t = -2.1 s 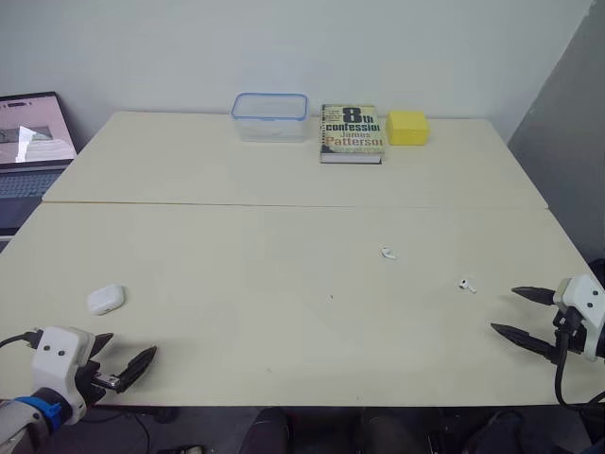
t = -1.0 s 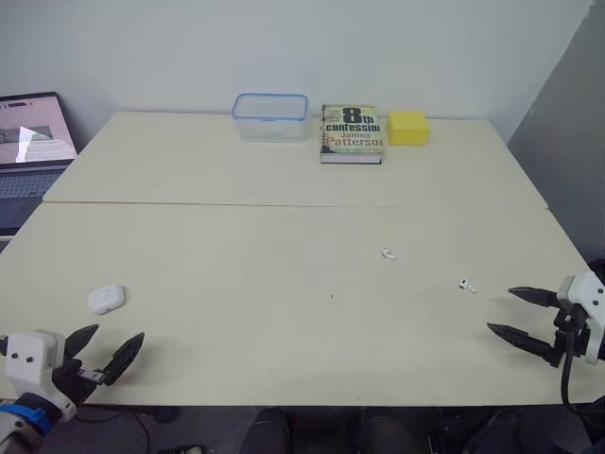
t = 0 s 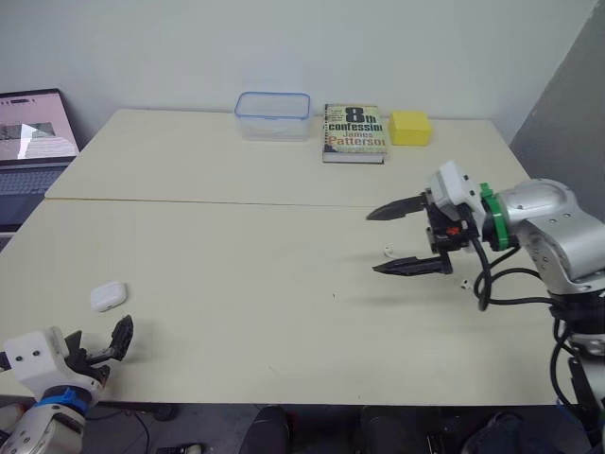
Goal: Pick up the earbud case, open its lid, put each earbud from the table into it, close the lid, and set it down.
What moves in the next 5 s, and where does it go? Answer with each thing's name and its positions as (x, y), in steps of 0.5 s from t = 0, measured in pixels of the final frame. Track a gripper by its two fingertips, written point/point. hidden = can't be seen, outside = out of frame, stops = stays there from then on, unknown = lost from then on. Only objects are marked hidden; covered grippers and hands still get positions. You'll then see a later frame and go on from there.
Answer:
white earbud case: (106, 299) (106, 299) (112, 301) (118, 304) (169, 300) (250, 292) (331, 284) (332, 284) (354, 274) (365, 287) (366, 293)
left gripper: (81, 330)/(130, 315) (88, 313)/(134, 299) (95, 312)/(138, 297) (101, 311)/(142, 296) (158, 299)/(188, 298) (248, 281)/(262, 303) (338, 263)/(337, 308) (339, 262)/(342, 305) (317, 265)/(329, 305) (340, 268)/(352, 311) (352, 270)/(362, 314)
right gripper: (366, 219)/(372, 269) (338, 222)/(349, 273) (341, 222)/(350, 274) (343, 222)/(351, 274) (342, 237)/(344, 280) (339, 261)/(332, 290) (336, 286)/(320, 300) (332, 288)/(323, 297) (355, 274)/(349, 287) (368, 280)/(366, 299) (368, 283)/(368, 304)

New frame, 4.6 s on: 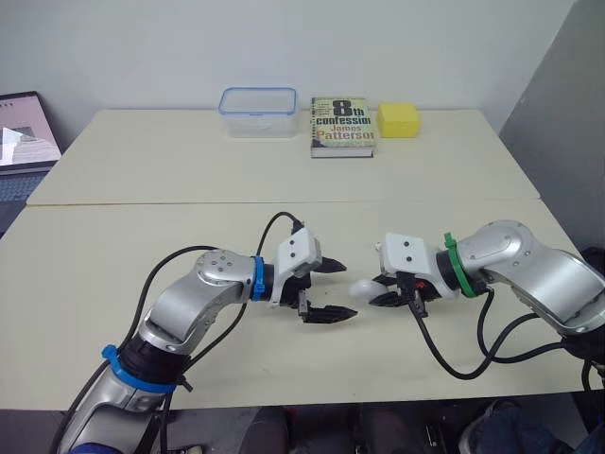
white earbud case: (367, 291) (366, 293) (365, 295) (365, 293) (363, 298) (352, 283) (343, 267) (347, 269) (340, 260) (308, 244) (263, 229)
left gripper: (347, 269)/(358, 313) (353, 270)/(363, 315) (360, 271)/(367, 317) (360, 279)/(367, 305) (356, 288)/(364, 308) (346, 277)/(355, 292) (338, 264)/(348, 276) (340, 269)/(351, 282) (332, 263)/(345, 273) (301, 249)/(316, 255) (258, 236)/(275, 237)
right gripper: (370, 282)/(369, 303) (367, 283)/(367, 304) (365, 284)/(366, 305) (365, 283)/(366, 303) (367, 278)/(376, 321) (360, 253)/(367, 302) (350, 228)/(355, 278) (345, 219)/(348, 268) (355, 210)/(356, 261) (402, 227)/(394, 276) (468, 258)/(448, 304)

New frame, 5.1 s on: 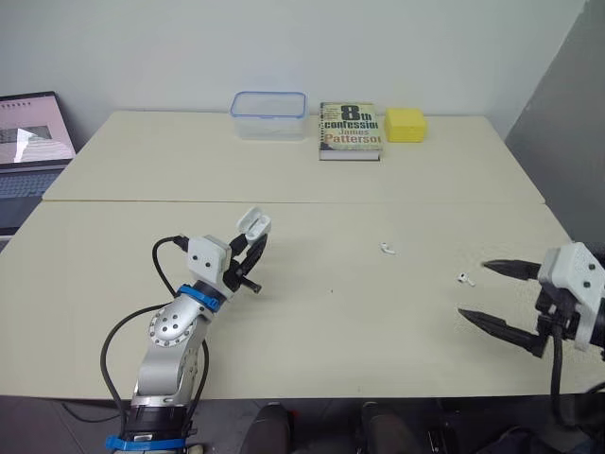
white earbud case: (254, 226) (261, 227) (268, 228) (270, 230) (273, 230) (275, 231) (274, 242) (273, 247) (275, 248) stops
white earbud: (388, 253) (388, 253) (388, 253) (388, 253) (388, 249) (387, 255) (463, 340) (463, 339) (464, 339) (465, 340) (443, 321)
left gripper: (250, 234)/(267, 234) (256, 235)/(273, 235) (262, 236)/(279, 236) (266, 236)/(283, 236) (268, 236)/(285, 237) (270, 237)/(287, 238) (268, 249)/(286, 250) (268, 253)/(285, 254) (269, 255)/(287, 256) stops
right gripper: (481, 264)/(458, 309) (450, 248)/(427, 285) (420, 233)/(396, 261) (389, 232)/(372, 258) (388, 243)/(374, 255) (382, 252)/(380, 261) (455, 336)/(458, 348) (455, 334)/(458, 346) (457, 335)/(460, 349) (458, 336)/(461, 353) (438, 317)/(439, 334)

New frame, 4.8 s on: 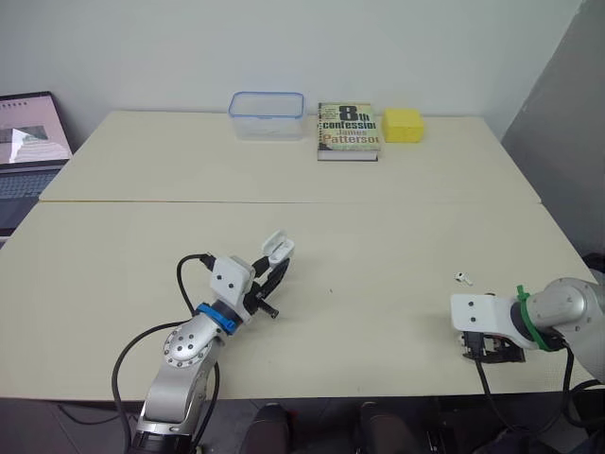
white earbud case: (278, 250) (281, 246) (283, 243) (287, 238) (292, 234) (294, 230) (295, 232) (296, 230) (298, 231) (301, 235) (302, 237)
white earbud: (465, 340) (409, 292) (352, 244) (313, 224) (285, 222) (287, 228) (290, 234) (293, 236) (295, 238) (298, 242) (299, 244)
left gripper: (272, 256)/(290, 257) (275, 253)/(293, 253) (278, 249)/(296, 249) (282, 245)/(300, 246) (287, 240)/(305, 243) (288, 238)/(306, 241) (290, 240)/(307, 243) (290, 237)/(308, 239) (292, 238)/(310, 240) (294, 242)/(313, 243) (295, 244)/(314, 246)
right gripper: (459, 337)/(462, 355) (405, 287)/(404, 302) (350, 237)/(346, 250) (312, 216)/(306, 227) (285, 215)/(278, 224) (287, 220)/(279, 230) (291, 226)/(282, 238) (315, 213)/(296, 243) (429, 226)/(398, 250) (480, 252)/(450, 273) (468, 267)/(451, 282)

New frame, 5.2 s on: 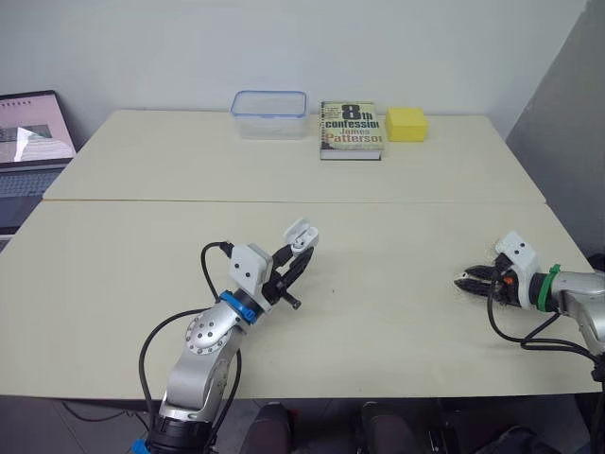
white earbud case: (302, 237) (300, 245) (298, 248) (297, 251) (300, 253) (300, 252) (303, 249) (306, 245) (309, 240) stops
white earbud: (299, 244) (296, 251) (294, 254) (294, 258) (297, 259) (297, 258) (300, 255) (303, 251) (306, 247) stops
white earbud: (468, 278) (453, 313) (470, 329) (483, 341) (485, 341) (470, 330) (407, 275) (357, 238) (328, 229) (317, 229) (317, 236)
left gripper: (295, 244)/(314, 247) (293, 251)/(311, 253) (291, 254)/(309, 257) (291, 258)/(309, 260) (294, 259)/(312, 262) (294, 259)/(312, 261) (296, 255)/(315, 258) (299, 252)/(318, 255) (302, 248)/(322, 250) stops
right gripper: (464, 270)/(454, 282) (449, 306)/(446, 320) (461, 312)/(464, 335) (473, 319)/(480, 349) (484, 328)/(489, 351) (466, 323)/(467, 338) (403, 267)/(401, 280) (355, 230)/(351, 242) (328, 221)/(322, 233) (318, 222)/(311, 233) (323, 220)/(310, 248)

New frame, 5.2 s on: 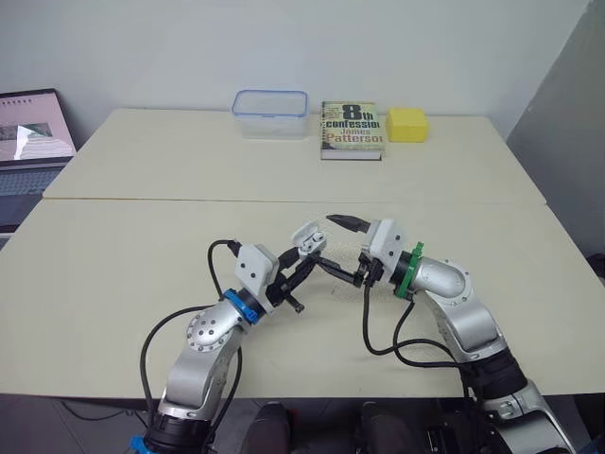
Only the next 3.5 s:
white earbud case: (310, 241) (324, 248) (346, 269) (362, 285) (365, 294) (358, 297) (329, 288) (317, 288)
white earbud: (307, 247) (319, 252) (338, 270) (352, 286) (355, 292) hidden hidden hidden
white earbud: (318, 238) (332, 245) (355, 267) (371, 285) (374, 292) hidden hidden hidden
left gripper: (302, 247)/(320, 252) (317, 253)/(333, 260) (338, 271)/(352, 284) (351, 286)/(365, 303) (354, 292)/(368, 310) (350, 293)/(362, 308) (324, 293)/(333, 298) (299, 296)/(315, 314)
right gripper: (326, 217)/(310, 255) (364, 181)/(348, 221) (380, 191)/(371, 222) (373, 242)/(373, 247) (366, 272)/(367, 277) (369, 275)/(370, 280) (388, 269)/(388, 274) (388, 271)/(388, 278)

